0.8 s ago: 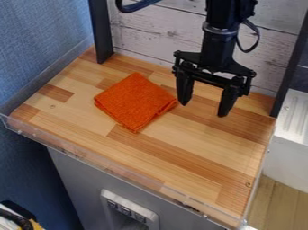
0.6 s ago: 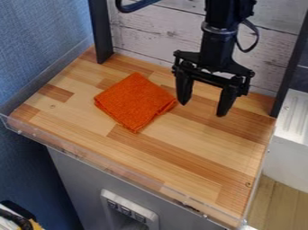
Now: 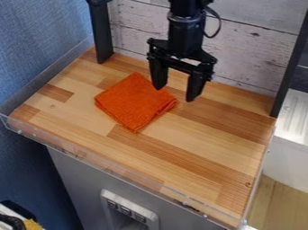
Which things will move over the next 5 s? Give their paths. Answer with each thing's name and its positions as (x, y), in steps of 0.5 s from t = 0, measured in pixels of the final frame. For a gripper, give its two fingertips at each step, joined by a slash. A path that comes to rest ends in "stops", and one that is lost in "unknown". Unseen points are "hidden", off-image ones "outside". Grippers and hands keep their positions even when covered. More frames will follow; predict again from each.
orange folded cloth: (135, 102) (135, 102) (135, 102) (135, 102) (135, 102) (135, 102) (135, 102) (136, 102) (144, 102) (160, 105) (170, 106)
black robot gripper: (158, 89)/(190, 101) (141, 85)/(169, 96) (125, 82)/(150, 93) (126, 83)/(138, 88) (130, 88)/(134, 88) (137, 97)/(141, 98) (144, 107)/(148, 108) (148, 111)/(152, 112) (157, 112)/(161, 113) (176, 112)/(180, 113) (188, 113)/(192, 114)

